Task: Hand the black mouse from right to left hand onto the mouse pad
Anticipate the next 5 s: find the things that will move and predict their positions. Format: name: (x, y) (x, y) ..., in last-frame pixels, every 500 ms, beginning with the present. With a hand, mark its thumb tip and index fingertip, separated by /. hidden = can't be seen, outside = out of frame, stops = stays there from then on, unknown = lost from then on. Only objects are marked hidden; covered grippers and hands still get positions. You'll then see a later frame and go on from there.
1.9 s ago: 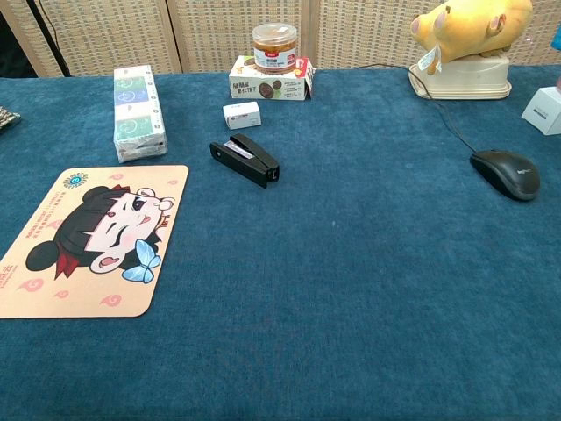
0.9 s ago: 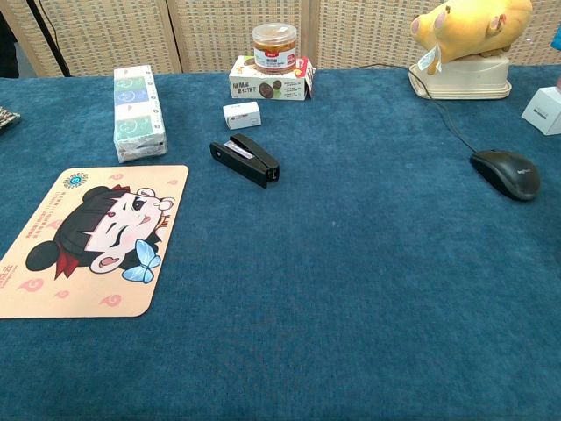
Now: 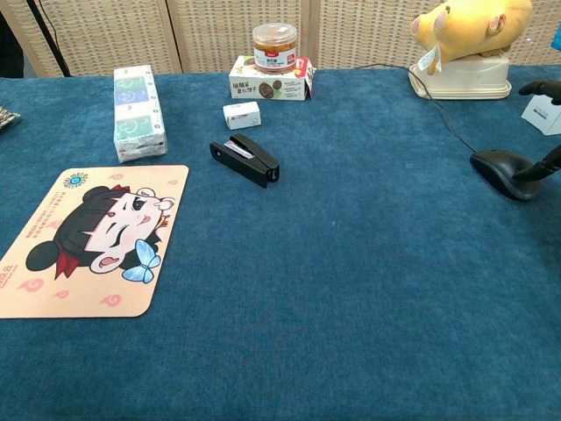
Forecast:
black wired mouse: (506, 174) (506, 174) (506, 174) (506, 174) (507, 170) (474, 170) (376, 180) (269, 220) (252, 232) stops
right robot hand: (514, 177)/(520, 92) (480, 183)/(494, 106) (476, 185)/(492, 112) (477, 190)/(493, 119) (491, 174)/(486, 139) (466, 173)/(449, 152) (370, 190)/(347, 164) (251, 235)/(236, 207) (243, 245)/(215, 184) (272, 223)/(249, 127) (472, 168)/(440, 48)

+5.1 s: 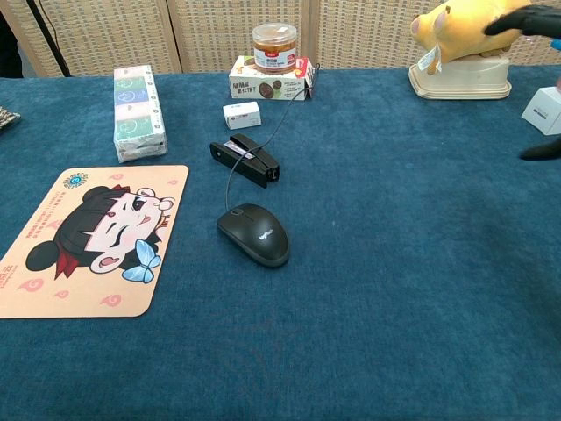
black wired mouse: (254, 234) (254, 234) (254, 234) (254, 234) (254, 234) (243, 229) (188, 209) (94, 187) (77, 226) (83, 232) (88, 229)
left robot hand: outside (45, 252)/(130, 140) (172, 250)/(246, 165) (232, 256)/(295, 190) (241, 258)/(287, 214) (230, 252)/(270, 218) (170, 229)/(219, 201) (70, 202)/(126, 187) (47, 233)/(109, 221) (54, 238)/(114, 227) (57, 233)/(116, 220)

